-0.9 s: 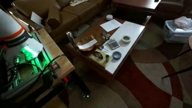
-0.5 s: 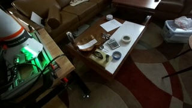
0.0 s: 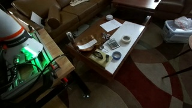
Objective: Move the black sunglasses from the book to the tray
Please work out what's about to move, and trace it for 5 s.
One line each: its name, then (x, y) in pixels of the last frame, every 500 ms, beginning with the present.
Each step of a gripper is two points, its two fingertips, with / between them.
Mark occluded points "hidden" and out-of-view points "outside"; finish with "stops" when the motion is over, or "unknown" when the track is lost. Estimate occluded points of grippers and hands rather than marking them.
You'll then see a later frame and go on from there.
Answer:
gripper: outside (83, 10)/(81, 2) (86, 25)/(86, 18) (88, 27)/(88, 19) (97, 35)/(100, 27) (94, 49)/(97, 42) (96, 49)/(99, 42) (94, 52)/(97, 46) (97, 52)/(99, 47) (98, 53)/(99, 49) (98, 53)/(99, 51)

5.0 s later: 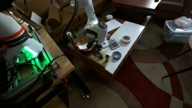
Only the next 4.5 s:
black sunglasses: (98, 55) (97, 52) (96, 49) (95, 43) (93, 38) (93, 34) (95, 33) (95, 34) (95, 36) (95, 37)
gripper: (98, 53)/(99, 51) (98, 52)/(99, 51) (94, 48)/(94, 48) (91, 44)/(91, 43) (91, 39)/(90, 39) (92, 32)/(91, 32) (93, 34)/(92, 33) (93, 34)/(92, 34) (93, 35)/(92, 35) (94, 36)/(92, 36)

